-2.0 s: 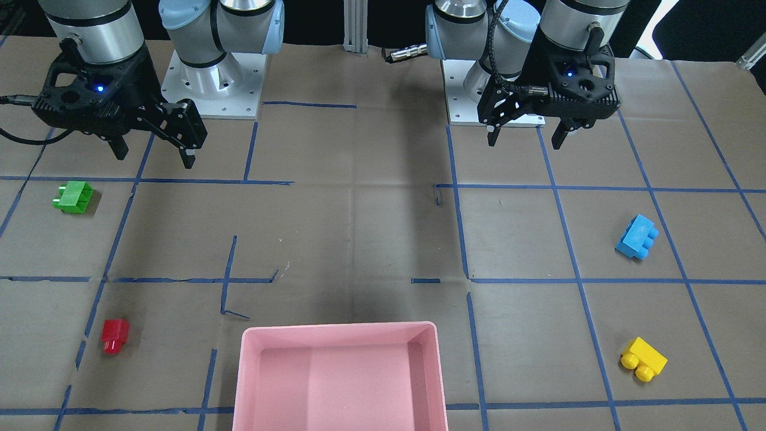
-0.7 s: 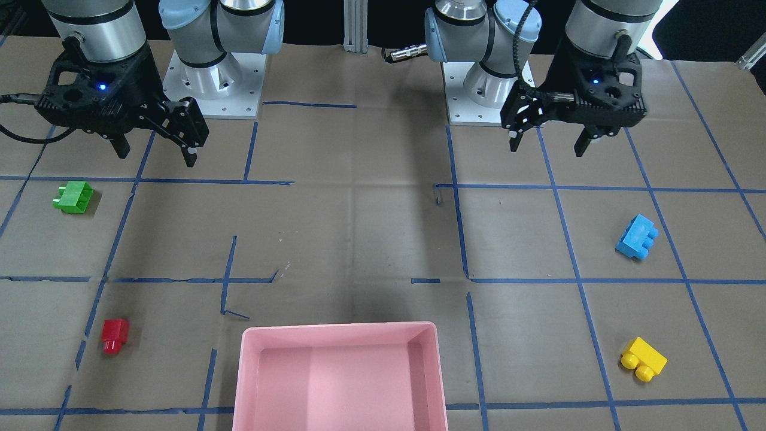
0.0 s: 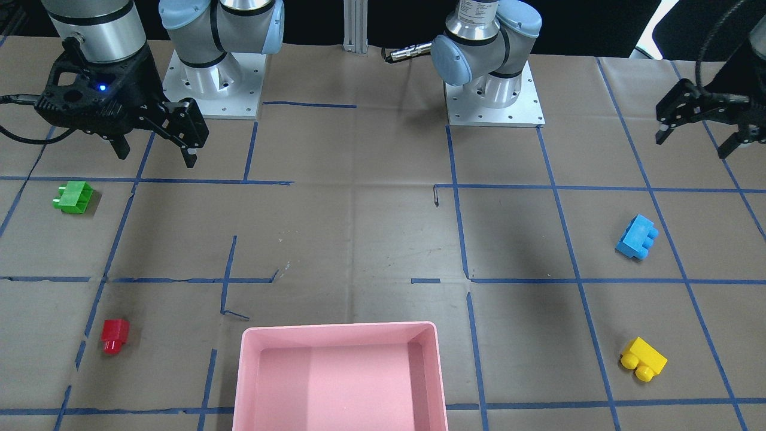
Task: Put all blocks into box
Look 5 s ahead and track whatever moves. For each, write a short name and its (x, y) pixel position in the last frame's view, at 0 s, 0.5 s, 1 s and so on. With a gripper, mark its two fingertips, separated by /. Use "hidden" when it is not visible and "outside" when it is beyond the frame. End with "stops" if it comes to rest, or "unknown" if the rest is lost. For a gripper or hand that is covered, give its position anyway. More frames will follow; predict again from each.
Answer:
blue block: (638, 237) (638, 237) (638, 237) (638, 237) (638, 237) (638, 237) (639, 238) (640, 239) (642, 239) (669, 244) (697, 250)
robot's left gripper: (712, 156)/(655, 143) (734, 164)/(684, 142) (707, 212)/(663, 189) (681, 246)/(640, 224) (663, 257)/(625, 235) (652, 260)/(617, 237) (649, 258)/(615, 234) (646, 250)/(622, 234) (649, 250)/(626, 234) (673, 249)/(647, 235) (709, 261)/(676, 245)
robot's right gripper: (192, 166)/(131, 157) (180, 169)/(118, 161) (128, 175)/(64, 168) (109, 175)/(44, 176) (94, 189)/(30, 192) (88, 197)/(32, 196) (76, 193)/(28, 191) (80, 188)/(36, 188) (83, 192)/(40, 189) (84, 201)/(42, 198) (88, 200)/(47, 197)

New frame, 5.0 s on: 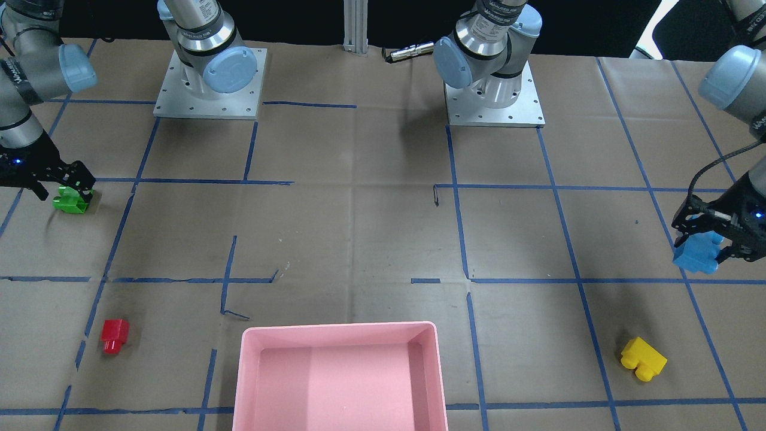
green block: (72, 199) (70, 199) (60, 194) (33, 184) (18, 182) (2, 181) (5, 190) (60, 221) (146, 266) (227, 312) (297, 365)
blue block: (699, 250) (661, 287) (577, 330) (441, 373) (411, 392) (381, 412) (380, 408) stops
robot's left gripper: (709, 263)/(675, 247) (674, 299)/(635, 288) (555, 345)/(515, 342) (446, 382)/(408, 384) (413, 403)/(376, 406) (427, 403)/(370, 408) (493, 385)/(431, 393) (624, 357)/(562, 356) (714, 328)/(656, 325) (745, 334)/(688, 331) outside/(715, 349)
robot's right gripper: (88, 199)/(48, 197) (91, 197)/(53, 194) (81, 198)/(54, 196) (44, 180)/(13, 177) outside outside (12, 196)/outside (64, 217)/(25, 221) (190, 262)/(148, 262) (295, 333)/(254, 330) (346, 375)/(307, 375)

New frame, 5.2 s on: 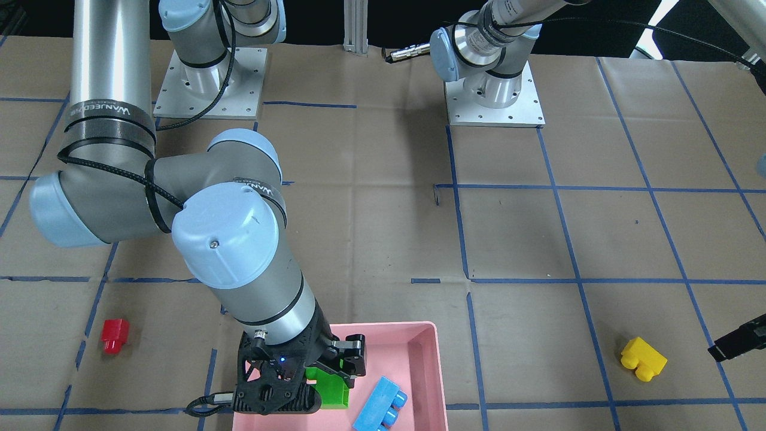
green block: (326, 387) (319, 400) (315, 408) stops
yellow block: (643, 358) (643, 358) (643, 358) (643, 358) (642, 358) (642, 357) (649, 360) (674, 370) (610, 378) (523, 384) hidden
red block: (115, 335) (115, 335) (115, 335) (115, 335) (115, 335) (115, 335) (115, 335) (115, 335) (109, 332) (101, 327) (93, 322)
robot's left gripper: (757, 335)/(714, 354) (706, 317)/(687, 353) (678, 330)/(665, 367) (663, 347)/(649, 383) (653, 347)/(638, 382) (649, 346)/(635, 379) (643, 352)/(634, 374) (669, 363)/(658, 387) (656, 377)/(635, 401) (507, 379)/(473, 392) (424, 384)/(388, 392)
robot's right gripper: (348, 379)/(309, 380) (349, 376)/(286, 380) (210, 354)/(136, 356) (81, 325)/(7, 325) (98, 324)/(40, 326) (124, 332)/(71, 336) (142, 328)/(96, 332) (142, 325)/(98, 329) (131, 326)/(110, 328) (109, 314)/(89, 316) (86, 298)/(64, 299)

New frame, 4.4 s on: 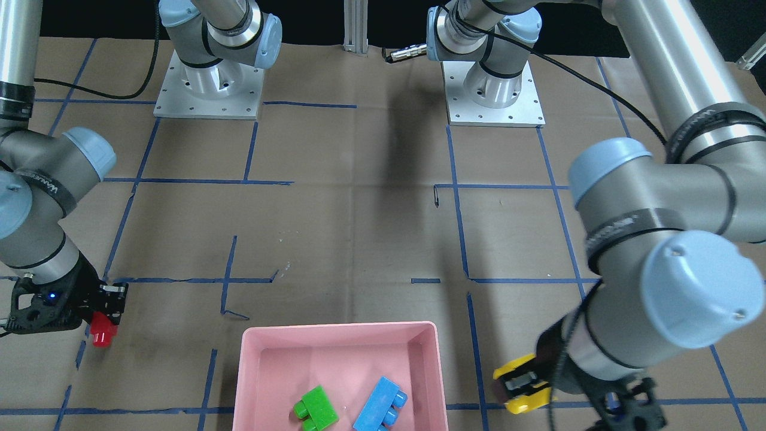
yellow block: (523, 384) hidden hidden hidden (412, 353) stops
red block: (103, 328) (95, 323) (87, 319) (152, 332) (256, 354) (311, 365) (337, 372) (356, 376) stops
robot's left gripper: (546, 379)/(514, 395) (435, 382)/(399, 390) (421, 387)/(382, 395) (466, 380)/(407, 389) (581, 339)/(521, 344) (590, 250)/(532, 252) (571, 196)/(511, 195) (561, 187)/(502, 186) stops
robot's right gripper: (119, 320)/(100, 322) (90, 300)/(68, 301) (92, 304)/(67, 307) (148, 310)/(121, 314) (274, 329)/(250, 332) (341, 376)/(312, 382) (355, 370)/(291, 384) (306, 300)/(238, 308) (262, 179)/(197, 180) (250, 120)/(192, 117) (222, 106)/(165, 99)

